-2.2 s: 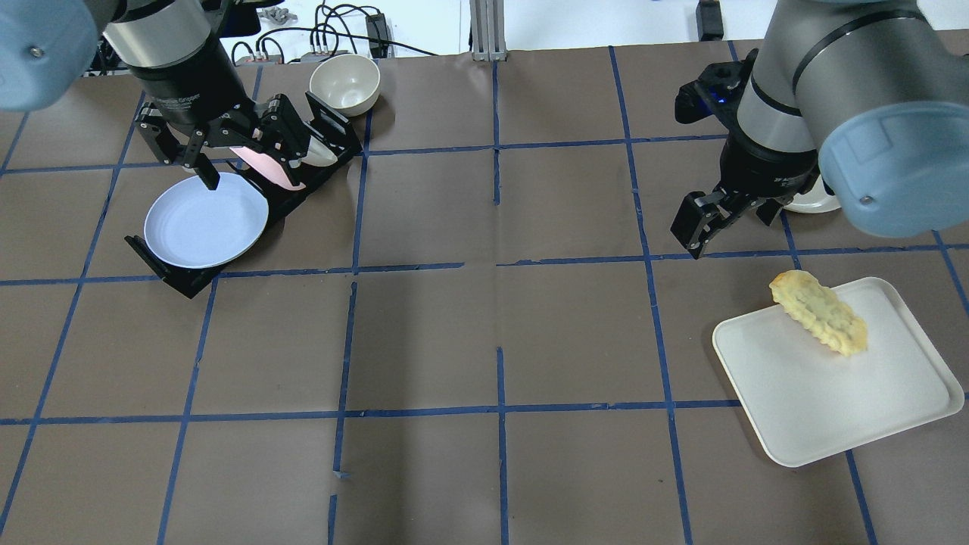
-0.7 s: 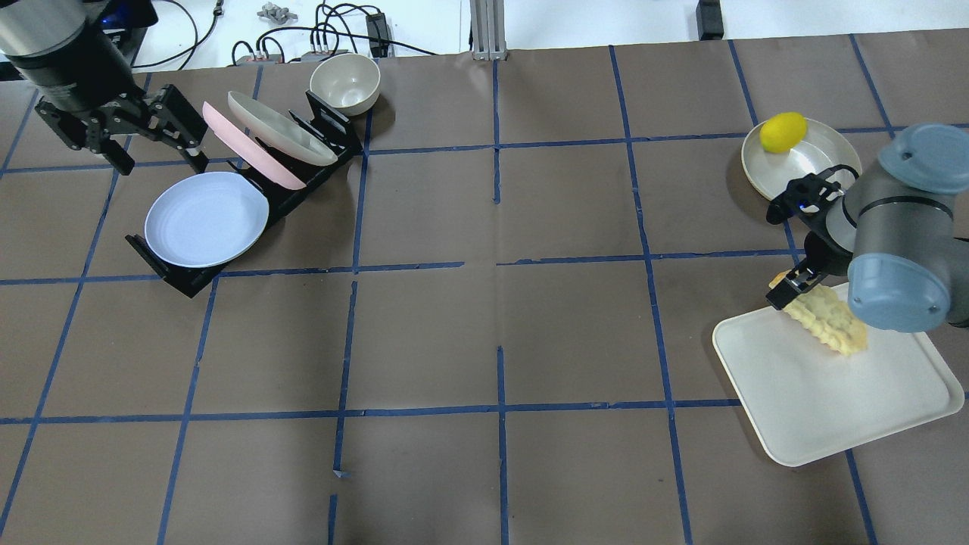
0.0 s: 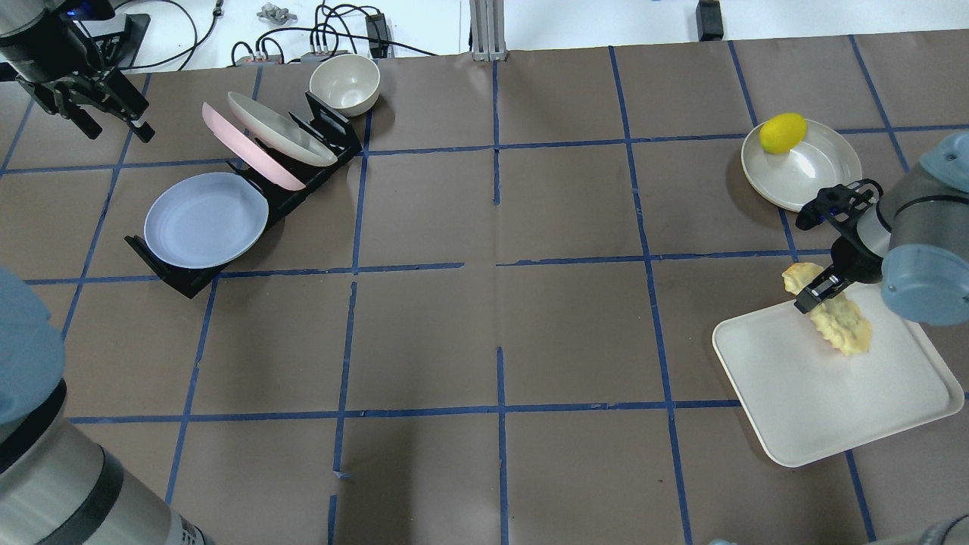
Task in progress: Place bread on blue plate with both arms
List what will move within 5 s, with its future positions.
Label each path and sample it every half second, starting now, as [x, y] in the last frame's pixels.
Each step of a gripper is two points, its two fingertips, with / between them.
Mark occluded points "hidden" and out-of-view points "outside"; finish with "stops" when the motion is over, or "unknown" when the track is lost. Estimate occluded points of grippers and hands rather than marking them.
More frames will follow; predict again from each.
blue plate: [206, 220] [206, 220] [206, 220] [206, 220] [206, 222] [215, 230] [233, 243] [340, 235] [445, 230] [481, 243] [486, 251]
yellow bread: [827, 309] [827, 277] [807, 247] [752, 244] [693, 267] [707, 268] [728, 262] [730, 262] [730, 262] [730, 267] [680, 263]
robot's left gripper: [99, 135]/[149, 138] [110, 171]/[145, 172] [149, 208]/[174, 204] [165, 222]/[181, 219] [165, 213]/[167, 213] [153, 211]/[156, 211] [175, 230]/[179, 229] [276, 231]/[281, 231] [391, 226]/[396, 225] [432, 243]/[437, 242] [411, 242]/[439, 235]
robot's right gripper: [796, 309]/[821, 292] [804, 275]/[811, 271] [790, 236]/[798, 233] [699, 236]/[709, 233] [657, 256]/[667, 252] [670, 256]/[680, 252] [694, 248]/[705, 244] [695, 248]/[705, 244] [696, 247]/[706, 244] [696, 251]/[706, 248] [685, 243]/[696, 240]

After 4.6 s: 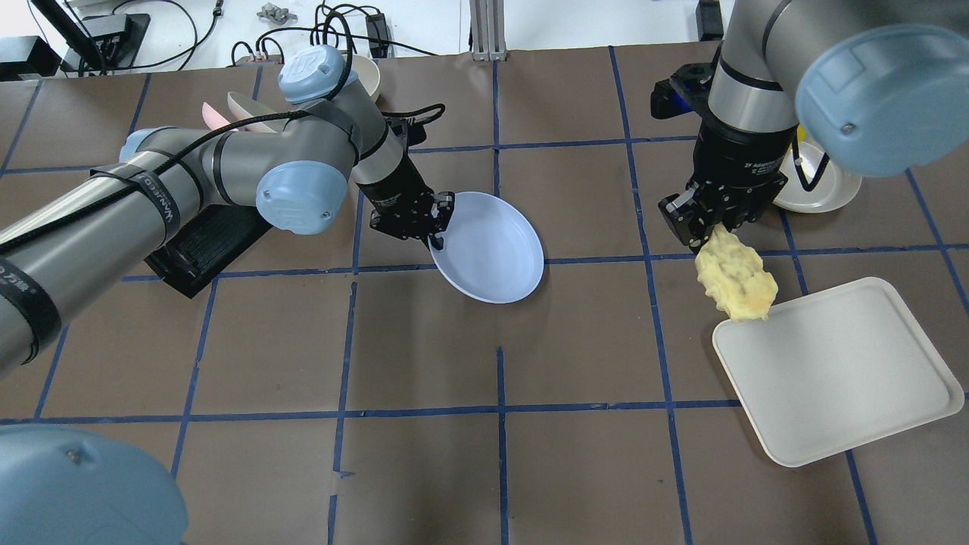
yellow bread: [730, 268] [662, 261] [595, 254] [538, 251] [506, 243] [486, 238] stops
robot's left gripper: [435, 246]/[440, 244] [389, 236]/[430, 226] [298, 215]/[363, 211] [224, 177]/[298, 176] [204, 161]/[278, 156] stops
robot's right gripper: [695, 254]/[706, 250] [675, 238]/[685, 234] [591, 233]/[600, 229] [508, 234]/[516, 231] [472, 231]/[481, 227] [470, 223]/[507, 206] [489, 209]/[539, 185] [576, 214]/[634, 190] [652, 223]/[722, 202] [669, 209]/[742, 190] [664, 209]/[738, 190]

